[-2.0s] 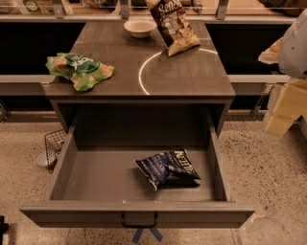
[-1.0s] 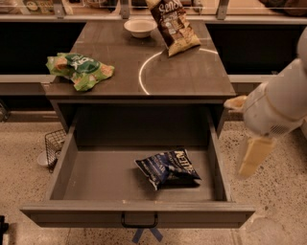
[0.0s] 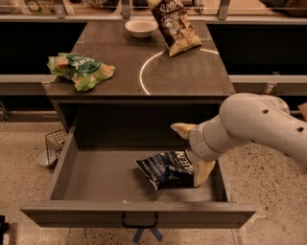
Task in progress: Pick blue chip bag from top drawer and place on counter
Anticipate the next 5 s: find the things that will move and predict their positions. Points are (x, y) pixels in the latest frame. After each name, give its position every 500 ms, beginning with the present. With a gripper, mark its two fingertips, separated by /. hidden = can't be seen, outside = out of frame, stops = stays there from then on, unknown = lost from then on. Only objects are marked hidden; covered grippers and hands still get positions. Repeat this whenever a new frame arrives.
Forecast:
robot gripper: (171, 126)/(196, 185) (171, 127)/(194, 186) (171, 126)/(190, 184) (158, 137)/(175, 179) (150, 145)/(168, 186) (151, 149)/(167, 183) (165, 151)/(168, 160) (175, 146)/(177, 150) (177, 146)/(179, 150) (176, 145)/(182, 172) (178, 131)/(191, 189)

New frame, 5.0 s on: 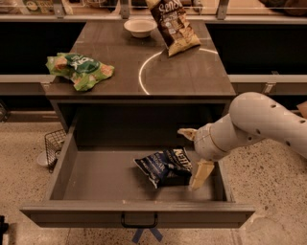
blue chip bag: (167, 167) (167, 167) (167, 167) (168, 166) (170, 163) (178, 153) (185, 135) (191, 108) (190, 75) (179, 55) (171, 48)
robot gripper: (178, 131)/(191, 189) (174, 140)/(182, 178) (168, 144)/(176, 177) (165, 146)/(174, 177) (170, 149)/(176, 166) (180, 139)/(185, 156) (188, 122)/(193, 140) (195, 92)/(202, 112) (195, 58)/(201, 78) (183, 39)/(189, 59) (176, 33)/(179, 52)

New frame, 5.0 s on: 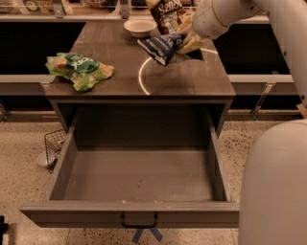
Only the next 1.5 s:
blue chip bag: (171, 48) (167, 58) (167, 63) (167, 63)
robot gripper: (176, 33)/(179, 52) (169, 38)/(174, 62) (180, 31)/(185, 76) (193, 25)/(196, 83)

